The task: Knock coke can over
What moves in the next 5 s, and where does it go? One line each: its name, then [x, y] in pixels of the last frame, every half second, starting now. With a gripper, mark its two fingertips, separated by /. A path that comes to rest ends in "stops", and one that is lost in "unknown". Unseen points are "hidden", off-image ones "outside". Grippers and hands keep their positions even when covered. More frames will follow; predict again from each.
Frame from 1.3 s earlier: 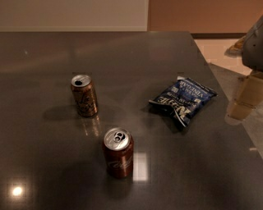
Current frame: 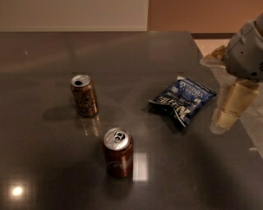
red coke can: [118, 153] [118, 153] [118, 153] [118, 152] [117, 150] [116, 148] [118, 143] [125, 129] [133, 118] [138, 119] [141, 121]
robot gripper: [201, 62]/[215, 131] [177, 79]/[196, 154] [154, 91]/[170, 168] [135, 102]/[146, 172] [124, 112]/[132, 168] [114, 123]/[118, 164] [114, 121]/[114, 155] [119, 110]/[120, 140] [124, 103]/[128, 130] [127, 106]/[135, 133] [129, 109]/[140, 136]

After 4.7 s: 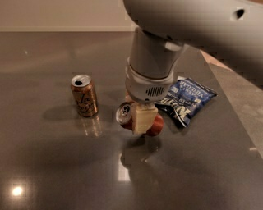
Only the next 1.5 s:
red coke can: [140, 119] [142, 122] [138, 126] [132, 131]
robot gripper: [128, 107]/[137, 134] [130, 110]/[141, 137] [130, 110]/[144, 143] [129, 109]/[148, 150]

